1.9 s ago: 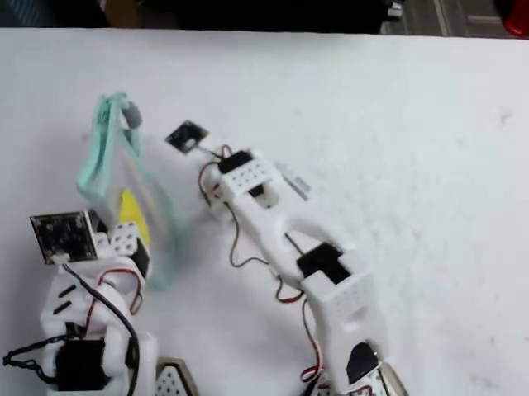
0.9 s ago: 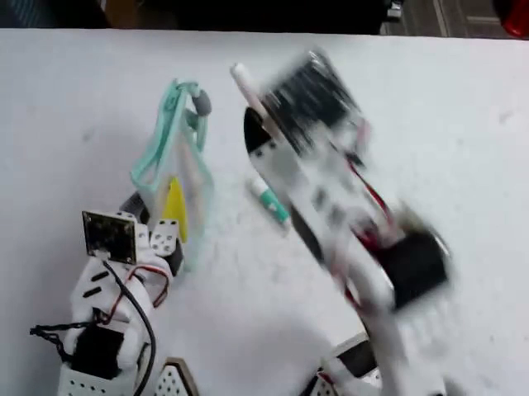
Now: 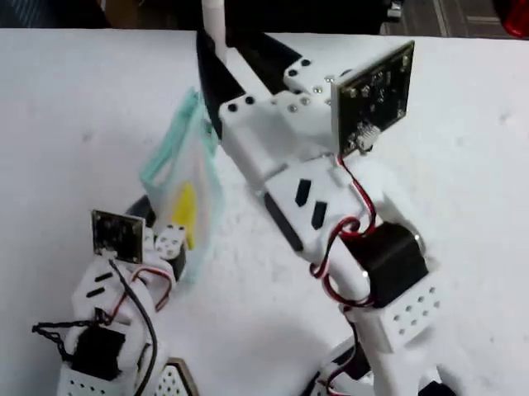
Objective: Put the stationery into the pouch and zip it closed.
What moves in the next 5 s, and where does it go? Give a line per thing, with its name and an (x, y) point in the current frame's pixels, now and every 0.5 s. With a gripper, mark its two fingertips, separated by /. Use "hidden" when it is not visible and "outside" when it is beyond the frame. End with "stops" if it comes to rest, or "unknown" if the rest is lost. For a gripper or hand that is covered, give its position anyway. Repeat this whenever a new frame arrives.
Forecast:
mesh pouch with teal zipper: (185, 184) (189, 192) (191, 196) (191, 196) (190, 195) (186, 193) (184, 192) (184, 191) (184, 191) (186, 192) (195, 193)
pale pink marker: (216, 26) (191, 31) (182, 60) (183, 106) hidden hidden hidden hidden hidden hidden hidden
pale rectangular eraser: hidden hidden hidden hidden hidden (293, 181) (293, 181) (293, 181) (295, 165) (306, 105) (244, 120)
left gripper: (178, 181)/(189, 182) (188, 190)/(199, 194) (192, 194)/(203, 199) (192, 194)/(203, 199) (192, 194)/(203, 199) (185, 192)/(197, 196) (180, 190)/(192, 193) (179, 190)/(191, 192) (179, 190)/(191, 192) (183, 190)/(194, 193) (196, 193)/(208, 198)
right gripper: (199, 30)/(227, 20) (176, 36)/(205, 29) (165, 63)/(194, 53) (163, 104)/(191, 88) (194, 100)/(237, 80) (263, 130)/(307, 115) (289, 171)/(322, 158) (282, 186)/(306, 172) (287, 169)/(304, 159) (292, 105)/(314, 94) (223, 118)/(248, 97)

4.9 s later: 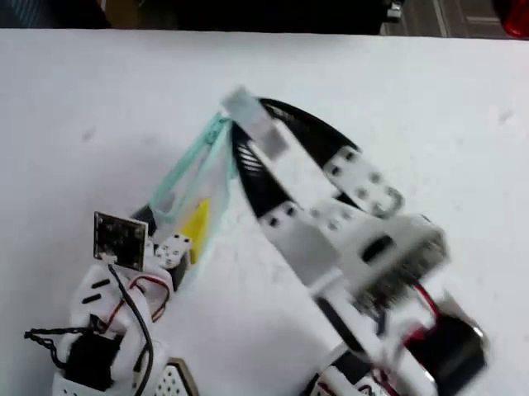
mesh pouch with teal zipper: (196, 193) (193, 195) (191, 196) (191, 194) (191, 192) (174, 188) (151, 183) (163, 182) (193, 181) (217, 190) (221, 193)
pale rectangular eraser: (255, 123) (199, 108) (165, 146) hidden hidden hidden hidden hidden hidden hidden hidden
green and white glue stick: hidden hidden hidden hidden hidden hidden (271, 203) (274, 202) (285, 196) (307, 158) (297, 98)
left gripper: (197, 192)/(208, 197) (195, 194)/(207, 199) (195, 194)/(207, 199) (192, 194)/(203, 198) (188, 193)/(200, 197) (168, 190)/(179, 193) (138, 186)/(149, 186) (150, 185)/(160, 185) (178, 184)/(189, 187) (204, 190)/(215, 195) (218, 194)/(229, 200)
right gripper: (234, 122)/(259, 99) (180, 102)/(206, 89) (151, 146)/(172, 134) (164, 156)/(194, 136) (176, 166)/(217, 137) (236, 155)/(278, 131) (266, 189)/(302, 173) (261, 204)/(288, 191) (275, 193)/(294, 187) (293, 149)/(316, 143) (277, 90)/(308, 80)

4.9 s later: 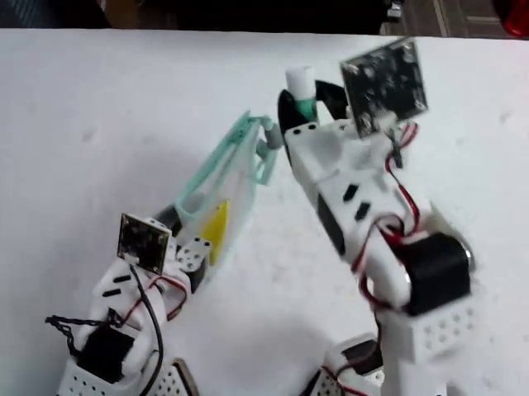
green and white glue stick: (303, 98) (272, 96) (240, 93) (225, 110) (204, 112) (198, 135) (216, 155) hidden hidden hidden hidden
left gripper: (218, 193)/(229, 199) (217, 197)/(227, 203) (215, 201)/(226, 207) (215, 201)/(226, 207) (224, 203)/(235, 210) (224, 204)/(235, 211) (208, 200)/(220, 207) (207, 197)/(219, 205) (214, 199)/(225, 207) (217, 201)/(229, 209) (207, 207)/(232, 217)
right gripper: (283, 90)/(315, 81) (249, 89)/(283, 75) (214, 87)/(250, 68) (198, 98)/(236, 77) (179, 101)/(213, 84) (178, 130)/(205, 116) (195, 157)/(226, 144) (210, 152)/(269, 116) (206, 159)/(259, 137) (205, 166)/(248, 154) (212, 169)/(237, 164)

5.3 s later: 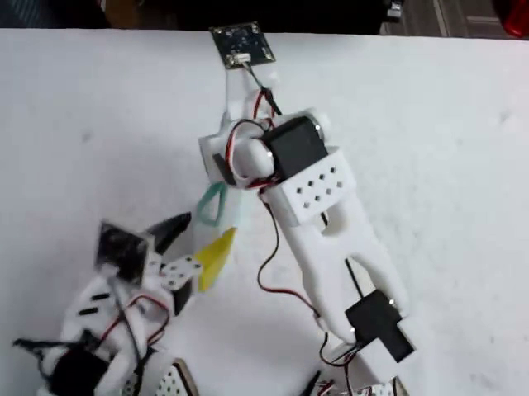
mesh pouch with teal zipper: (225, 186) (217, 190) (225, 194) (259, 202) (295, 249) (289, 237) (292, 224) (285, 225) (288, 220) (290, 218) (282, 231)
left gripper: (191, 215)/(236, 228) (191, 215)/(237, 230) (180, 205)/(223, 218) (153, 182)/(189, 184) (154, 177)/(188, 175) (181, 203)/(216, 212) (187, 208)/(220, 225) (218, 209)/(240, 241) (192, 204)/(213, 223) (173, 203)/(204, 223) (193, 211)/(235, 254)
right gripper: (220, 170)/(231, 167) (213, 178)/(224, 174) (223, 189)/(234, 182) (260, 205)/(268, 195) (283, 248)/(283, 236) (279, 233)/(281, 220) (275, 216)/(277, 202) (264, 217)/(266, 204) (265, 211)/(267, 197) (264, 209)/(267, 195) (255, 229)/(256, 215)

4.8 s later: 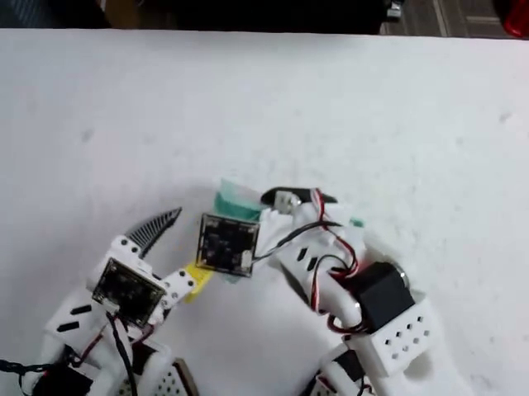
mesh pouch with teal zipper: (285, 221) (277, 245) (275, 242) (249, 206) (224, 171) (212, 158) (211, 164) (206, 171) (207, 181) (213, 194) (214, 194)
left gripper: (182, 207)/(228, 246) (210, 218)/(245, 266) (233, 231)/(246, 254) (217, 210)/(230, 224) (201, 189)/(213, 194) (195, 181)/(206, 183) (192, 184)/(203, 186) (191, 188)/(202, 190) (195, 191)/(205, 194) (199, 193)/(210, 196) (202, 193)/(212, 196)
right gripper: (260, 214)/(262, 200) (248, 252)/(246, 238) (248, 252)/(246, 238) (256, 222)/(278, 186) (263, 192)/(310, 134) (230, 182)/(277, 129) (196, 169)/(218, 145) (189, 169)/(199, 159) (201, 173)/(210, 164) (220, 168)/(231, 160) (215, 159)/(226, 150)

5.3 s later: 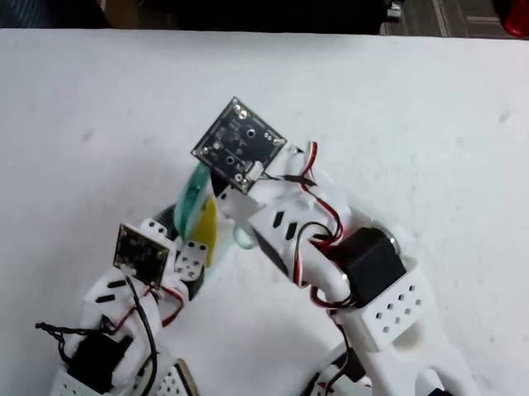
mesh pouch with teal zipper: (214, 194) (214, 191) (217, 188) stops
right gripper: (213, 157)/(225, 148) (213, 130)/(224, 121) (242, 105)/(252, 97) (269, 79)/(280, 73) (269, 78)/(279, 73) (307, 104)/(338, 97) (331, 129)/(382, 120) (217, 142)/(265, 129) (198, 152)/(239, 138) (192, 143)/(234, 130) (203, 148)/(239, 139)

